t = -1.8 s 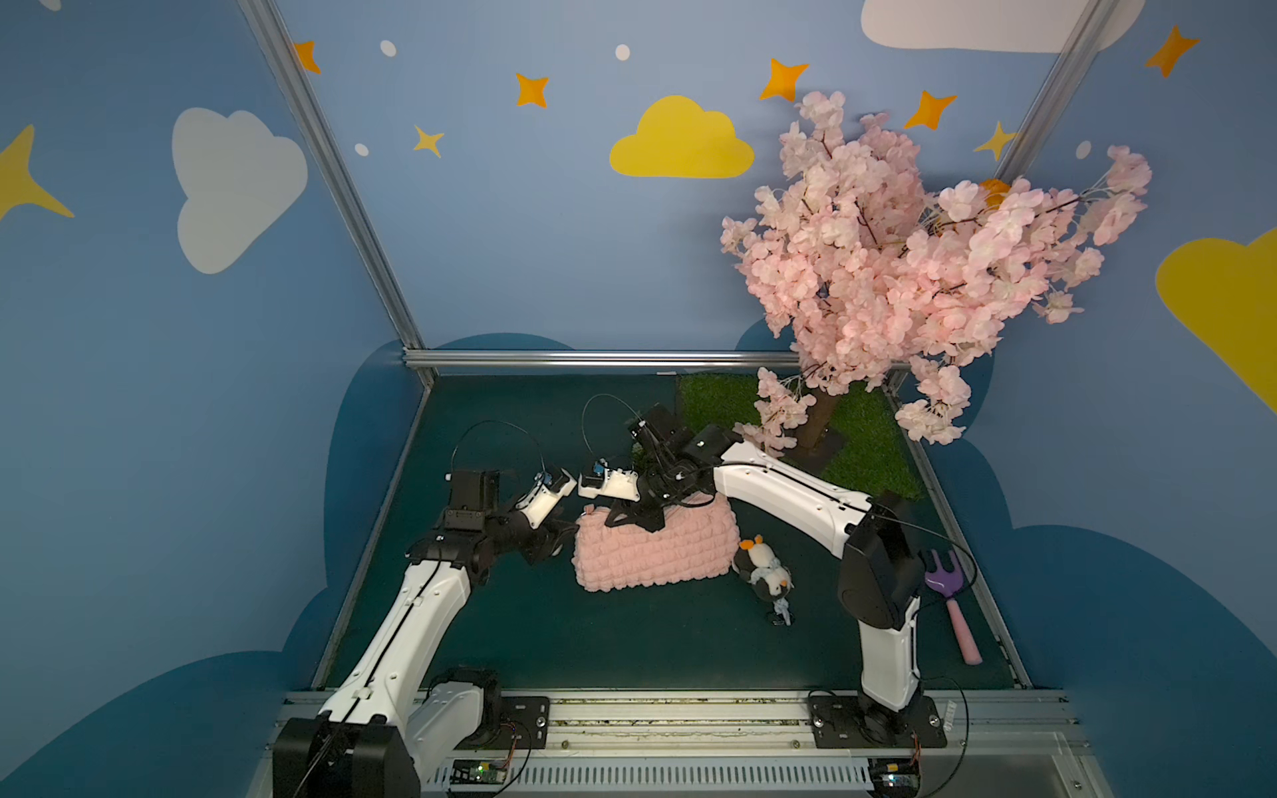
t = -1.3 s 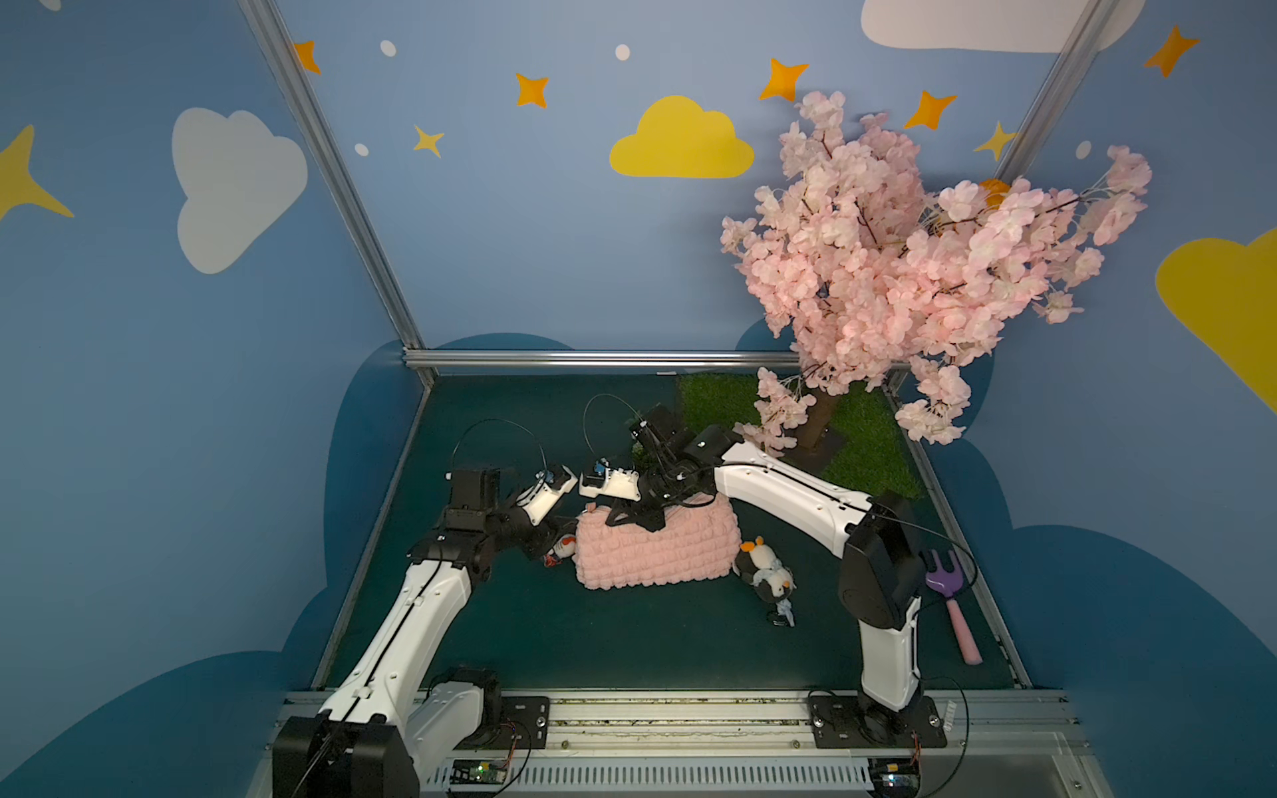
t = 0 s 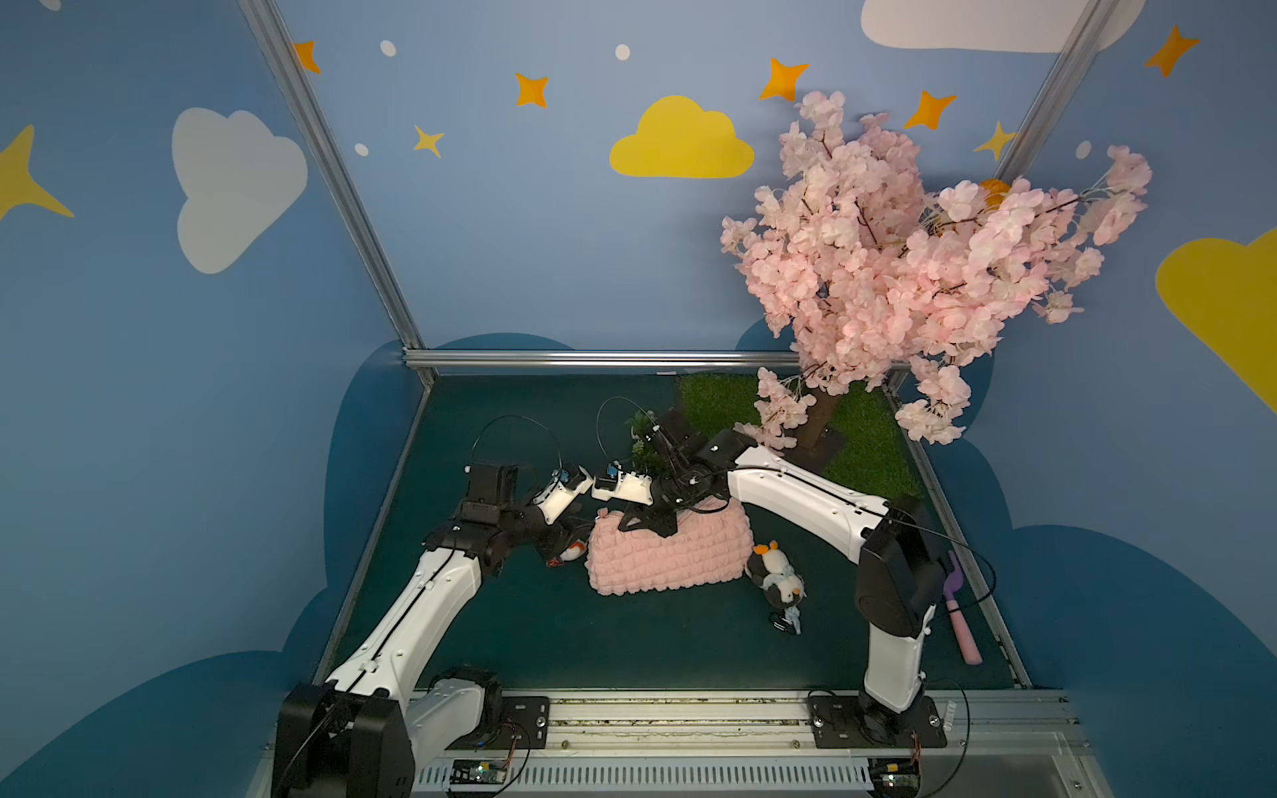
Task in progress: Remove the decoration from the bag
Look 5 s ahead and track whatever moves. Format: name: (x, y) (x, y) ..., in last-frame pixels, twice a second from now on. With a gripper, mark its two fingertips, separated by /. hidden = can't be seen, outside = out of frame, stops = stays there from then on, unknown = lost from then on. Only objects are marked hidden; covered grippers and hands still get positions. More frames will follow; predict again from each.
robot's left gripper: (582, 508)/(594, 525) (594, 515)/(602, 527) (601, 531)/(602, 531) (583, 523)/(584, 524) (583, 510)/(583, 511) (594, 513)/(594, 514) (593, 519)/(594, 520) (592, 520)/(593, 521) (592, 518)/(593, 520) (586, 513)/(594, 528) (580, 528)/(592, 545)
robot's right gripper: (620, 530)/(620, 528) (619, 537)/(619, 535) (620, 538)/(620, 536) (621, 530)/(621, 522) (624, 530)/(626, 510) (615, 508)/(617, 487) (601, 517)/(602, 505) (593, 519)/(594, 510) (590, 522)/(590, 518) stops

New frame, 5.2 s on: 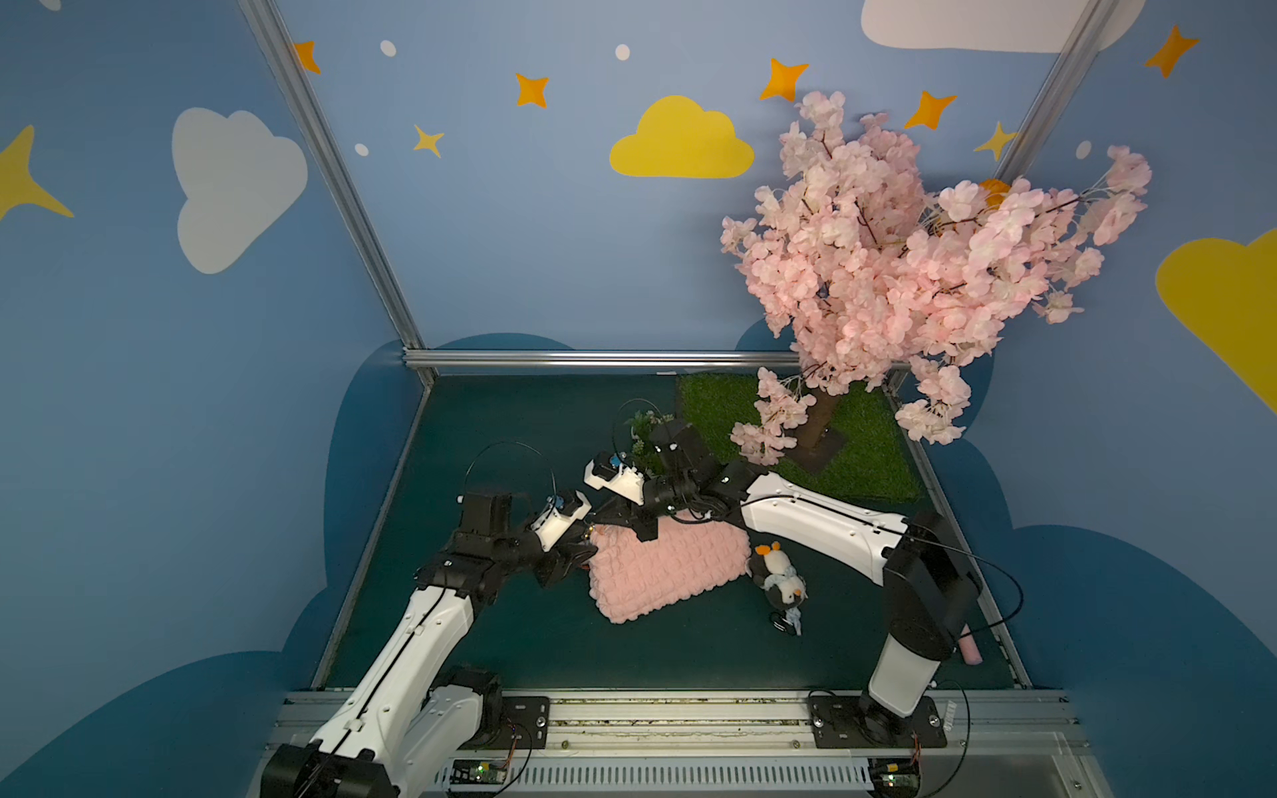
robot's left gripper: (584, 530)/(596, 549) (588, 521)/(597, 535) (592, 523)/(600, 536) (599, 529)/(604, 538) (602, 529)/(605, 535) (599, 523)/(604, 531) (601, 522)/(607, 532) (603, 520)/(609, 534) (604, 515)/(609, 530) (613, 518)/(616, 531) (616, 522)/(618, 530)
robot's right gripper: (593, 521)/(593, 521) (596, 521)/(596, 521) (603, 520)/(603, 520) (608, 520)/(608, 520) (611, 517)/(611, 517) (612, 515)/(612, 515) (615, 515)/(615, 515) stops

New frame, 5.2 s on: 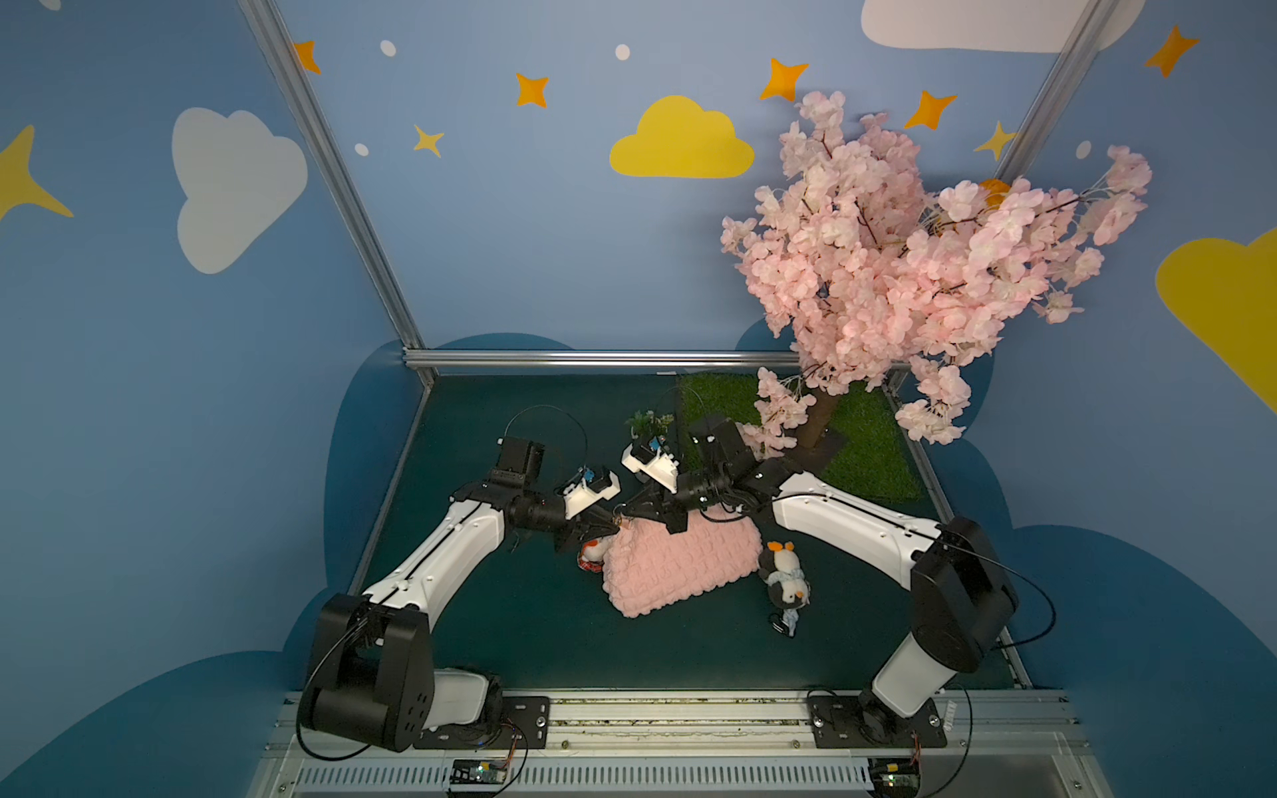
red and white plush charm: (593, 553) (593, 550) (593, 548) (594, 545) (599, 543) (599, 543) (597, 543) (598, 531) (599, 520) stops
robot's left gripper: (616, 521)/(618, 529) (617, 515)/(619, 521) (617, 510)/(620, 514) (620, 507)/(623, 510) (624, 505)/(626, 508) (624, 506)/(625, 507) (622, 507)/(623, 507) (619, 506)/(620, 506) stops
robot's right gripper: (623, 510)/(623, 510) (625, 509)/(625, 509) (625, 509)/(625, 509) (626, 508)/(626, 508) (631, 509)/(631, 508) (631, 518)/(631, 518) (628, 520)/(628, 520) (625, 523)/(625, 523) (627, 566)/(627, 566) (632, 531)/(633, 531) (637, 513)/(637, 511)

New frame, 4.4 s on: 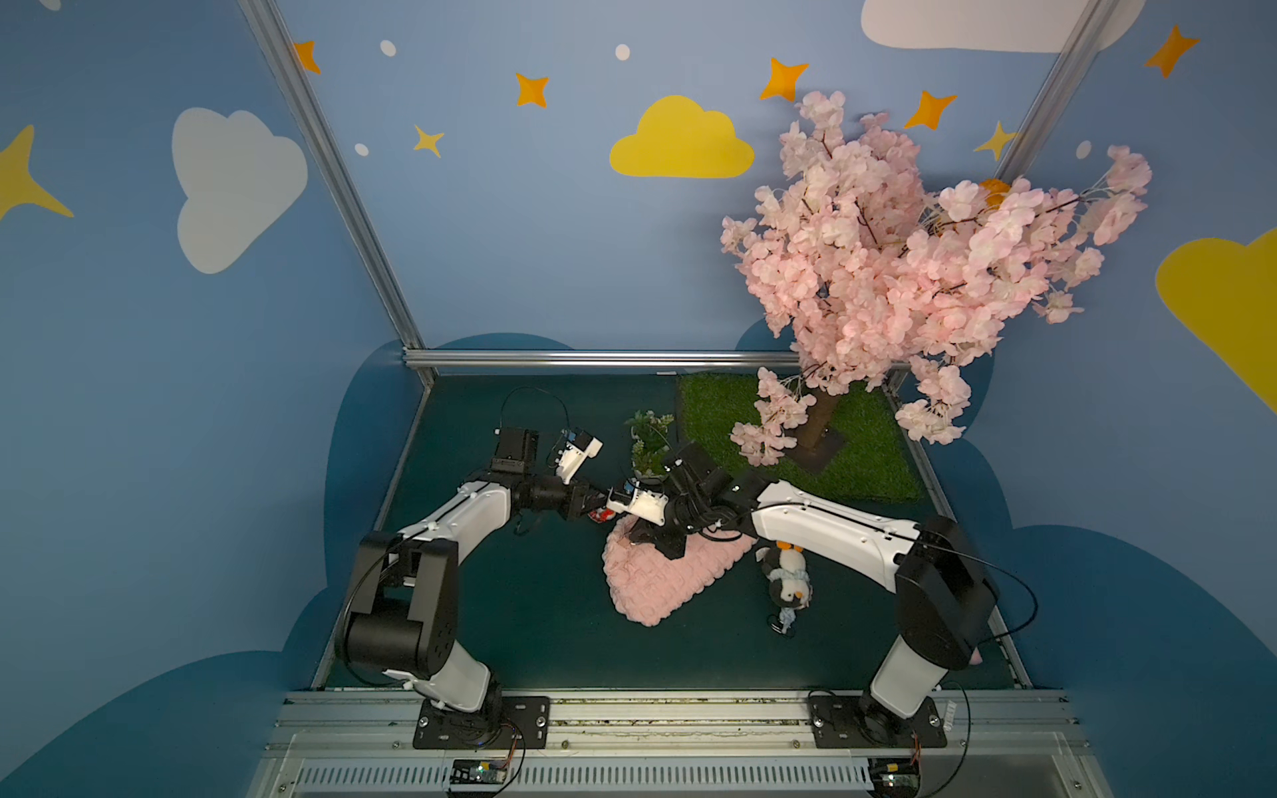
robot's left gripper: (613, 497)/(614, 497) (615, 500)/(619, 503) (614, 501)/(618, 504) (616, 501)/(619, 504) (609, 493)/(613, 497) (605, 491)/(611, 494) (580, 494)/(592, 498) (596, 515)/(614, 518) (577, 495)/(597, 495) (587, 513)/(607, 512) (581, 514)/(601, 514)
robot's right gripper: (632, 538)/(632, 538) (636, 513)/(636, 513) (629, 502)/(639, 490) (619, 497)/(627, 490) (622, 510)/(626, 506) (628, 519)/(635, 514) (642, 480)/(658, 468) (685, 479)/(707, 463) (699, 480)/(722, 464) stops

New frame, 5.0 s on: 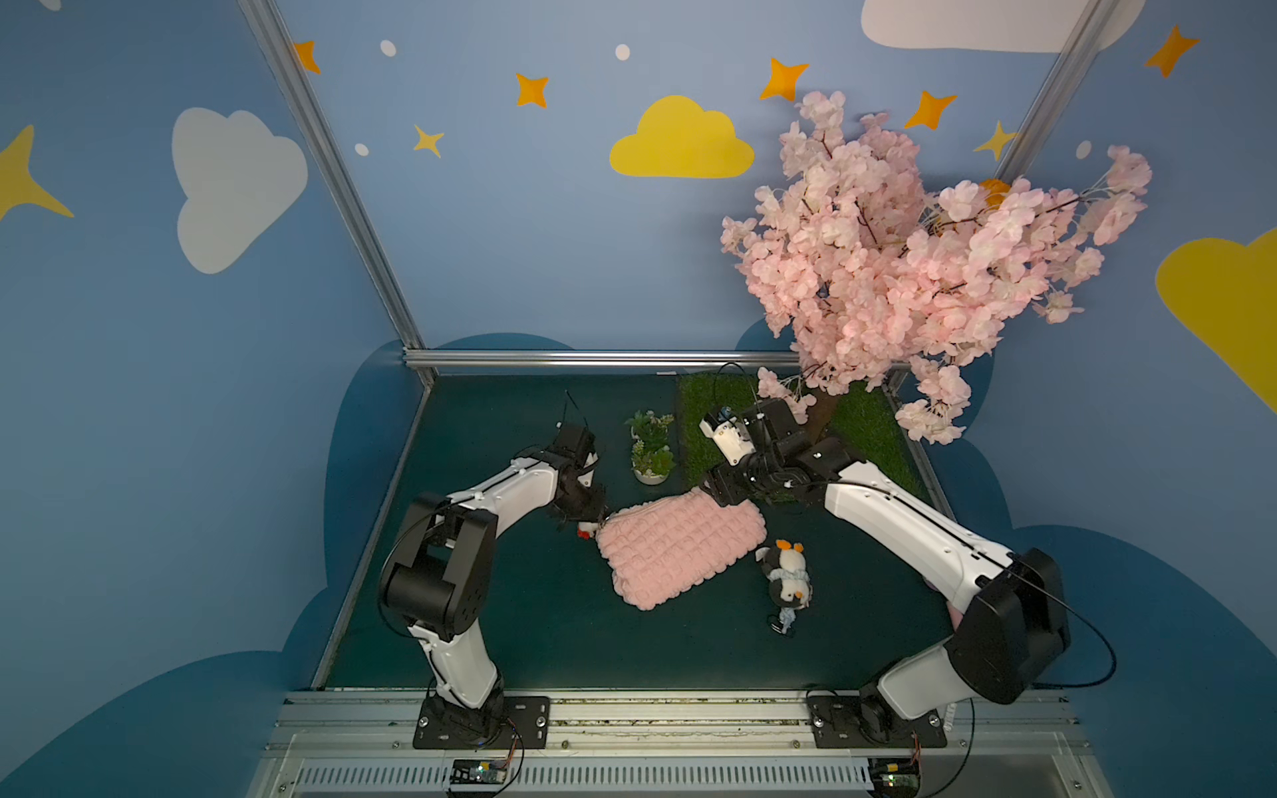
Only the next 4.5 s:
pink knitted bag: (680, 547) (680, 547) (680, 547) (681, 545) (682, 543) (676, 537) (657, 525) stops
red and white plush charm: (589, 521) (582, 554) (575, 587) stops
robot's left gripper: (581, 514)/(601, 514) (558, 548)/(578, 550) (567, 580)/(592, 582) (574, 556)/(609, 556) (600, 544)/(622, 540) (602, 531)/(603, 531) (585, 503)/(586, 504) (572, 502)/(597, 510) (503, 509)/(551, 512) (487, 490)/(536, 490)
robot's right gripper: (701, 484)/(726, 468) (700, 487)/(724, 471) (698, 497)/(722, 479) (702, 498)/(728, 479) (716, 491)/(745, 471) (719, 489)/(750, 470) (720, 498)/(754, 477) (746, 501)/(787, 481) (826, 515)/(878, 518) (847, 498)/(898, 505)

